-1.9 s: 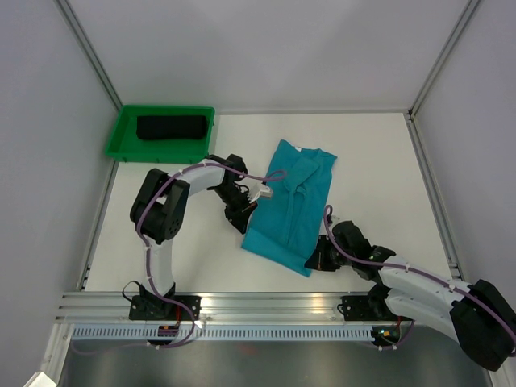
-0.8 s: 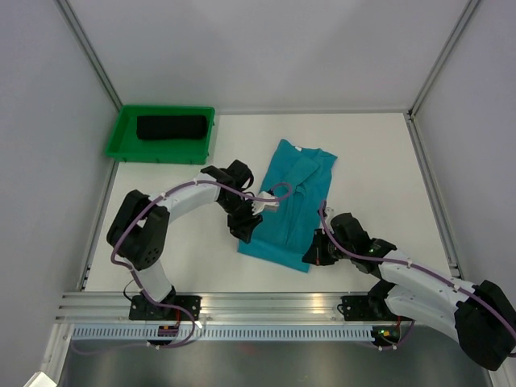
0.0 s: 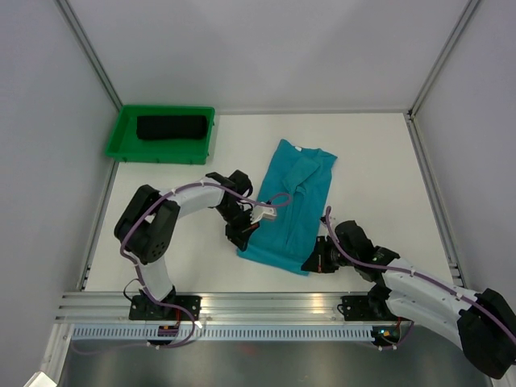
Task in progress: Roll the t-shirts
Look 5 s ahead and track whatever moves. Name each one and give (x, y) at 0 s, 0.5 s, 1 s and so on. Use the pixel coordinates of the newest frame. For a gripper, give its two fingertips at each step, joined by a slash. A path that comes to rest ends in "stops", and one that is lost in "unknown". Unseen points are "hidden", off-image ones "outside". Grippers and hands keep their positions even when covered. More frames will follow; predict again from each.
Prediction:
robot's left gripper: (245, 250)/(245, 250) (247, 248)/(247, 248) (248, 245)/(248, 245) (248, 244)/(248, 244) (247, 246)/(247, 246) (245, 234)/(246, 240) (241, 222)/(239, 234) (247, 237)/(242, 253) (243, 243)/(237, 260) (249, 246)/(241, 263) (241, 255)/(241, 255)
robot's right gripper: (302, 268)/(302, 268) (300, 249)/(304, 248) (284, 256)/(289, 251) (285, 268)/(294, 259) (284, 268)/(294, 260) (287, 266)/(287, 266) (284, 269)/(284, 269) (280, 271)/(280, 271) (281, 273)/(281, 273) (280, 274)/(280, 274) (280, 273)/(286, 268)

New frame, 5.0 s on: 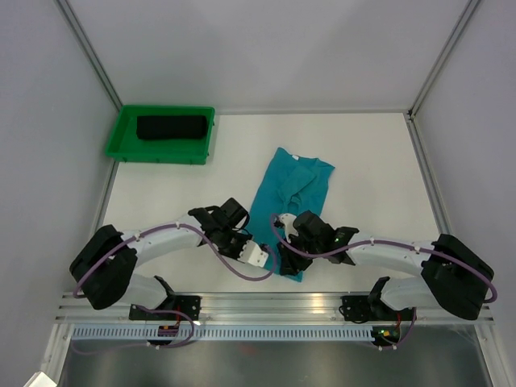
teal t-shirt: (289, 213) (284, 215) (276, 221) (273, 223) (273, 221) (272, 219) stops
robot's left gripper: (241, 255)/(241, 255) (240, 255)/(240, 255) (234, 265)/(234, 265) (238, 255)/(238, 255) (237, 254)/(236, 254) (235, 246)/(235, 251) (236, 245)/(236, 245) (235, 249)/(235, 249) (233, 251)/(233, 251) stops
robot's right gripper: (280, 273)/(287, 267) (285, 280)/(293, 272) (289, 282)/(289, 282) (292, 276)/(292, 276) (290, 272)/(296, 269) (293, 273)/(293, 273) (292, 258)/(299, 255) (280, 264)/(288, 256) (287, 249)/(304, 242) (270, 270)/(283, 257) (265, 278)/(277, 261)

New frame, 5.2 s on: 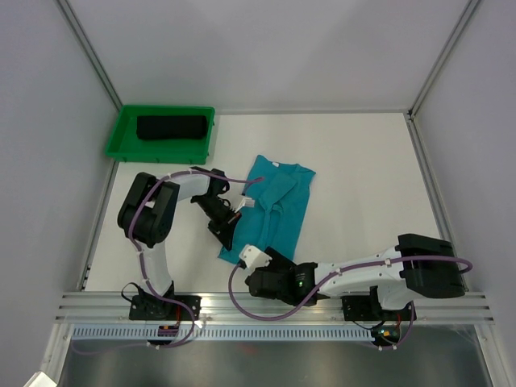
teal t-shirt: (269, 218) (269, 218) (269, 218) (271, 222) (271, 225) (272, 225) (269, 226) (263, 228) (259, 230) (257, 232) (257, 234)
robot's left gripper: (231, 249)/(231, 249) (230, 249)/(230, 249) (228, 241)/(230, 245) (226, 235)/(220, 255) (234, 238)/(224, 259) (235, 241)/(225, 261) (228, 254)/(228, 254) (225, 266)/(225, 266) (222, 266)/(222, 266) (224, 258)/(220, 269) (222, 268)/(222, 268)
robot's right gripper: (265, 280)/(277, 262) (271, 282)/(281, 266) (278, 275)/(280, 273) (274, 280)/(275, 279) (272, 285)/(273, 284) (272, 284)/(273, 283) (271, 281)/(274, 278) (271, 278)/(281, 266) (273, 285)/(278, 278) (272, 285)/(273, 285) (273, 286)/(274, 286)

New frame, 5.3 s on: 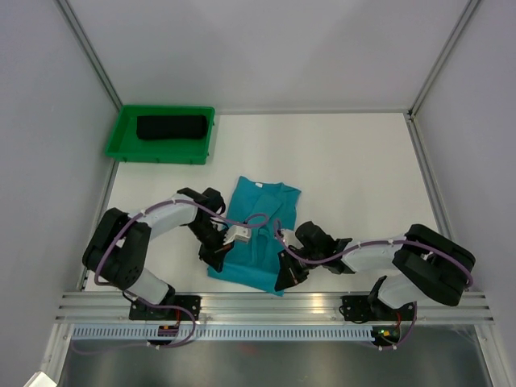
robot's left gripper: (221, 271)/(221, 271) (219, 271)/(219, 271) (221, 258)/(221, 260) (219, 258)/(219, 258) (218, 236)/(218, 246) (224, 253)/(216, 274) (225, 251)/(220, 265) (223, 260)/(223, 260) (219, 262)/(219, 262) stops
robot's right gripper: (276, 289)/(276, 289) (273, 280)/(278, 277) (280, 280)/(280, 280) (285, 272)/(285, 272) (286, 273)/(286, 273) (285, 272)/(285, 272) (285, 272)/(285, 272) (284, 263)/(290, 262) (291, 247)/(304, 242) (272, 272)/(284, 258) (277, 275)/(277, 275)

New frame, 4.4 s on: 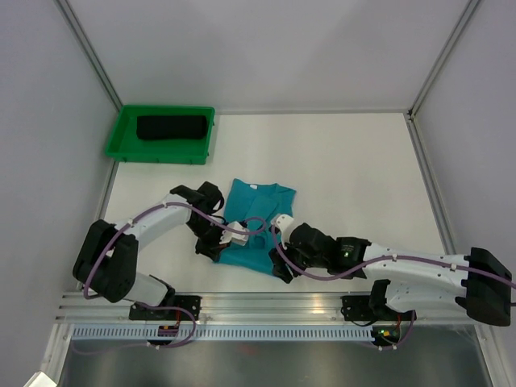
teal t-shirt: (257, 227) (255, 229) (254, 237) (254, 241) (254, 241) (255, 239) (254, 236) (256, 235) (256, 235) (257, 233) (258, 231)
robot's left gripper: (218, 260)/(218, 260) (217, 261)/(217, 261) (212, 271)/(212, 271) (219, 261)/(218, 265) (220, 264)/(220, 264) (221, 258)/(221, 258) (219, 256)/(219, 257) (221, 227)/(222, 237) (223, 254)/(216, 272) (226, 251)/(220, 269) (226, 259)/(226, 259)
robot's right gripper: (273, 272)/(284, 258) (277, 274)/(281, 269) (276, 291)/(276, 291) (278, 287)/(278, 287) (279, 287)/(279, 287) (280, 275)/(287, 271) (284, 269)/(284, 269) (288, 268)/(288, 268) (288, 267)/(288, 267) (289, 265)/(289, 265) (289, 262)/(290, 262)

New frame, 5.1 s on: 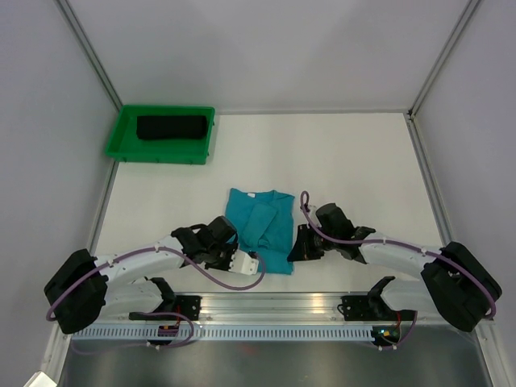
teal t-shirt: (258, 231) (256, 229) (252, 230) (248, 232) (247, 234) (247, 236) (250, 231) (251, 228) (249, 225) stops
robot's left gripper: (226, 261)/(226, 261) (224, 255)/(224, 255) (221, 255)/(221, 255) (220, 258)/(220, 258) (218, 255)/(216, 265) (217, 261)/(217, 261) (220, 249)/(220, 249) (220, 246)/(221, 249) (217, 238)/(218, 239) (211, 213)/(218, 231) (217, 238)/(215, 258)
robot's right gripper: (288, 259)/(289, 259) (289, 242)/(297, 237) (282, 257)/(290, 241) (278, 253)/(279, 251) (276, 264)/(276, 264) (276, 260)/(276, 260) (277, 252)/(281, 251) (283, 248)/(283, 248) (283, 245)/(283, 245) stops

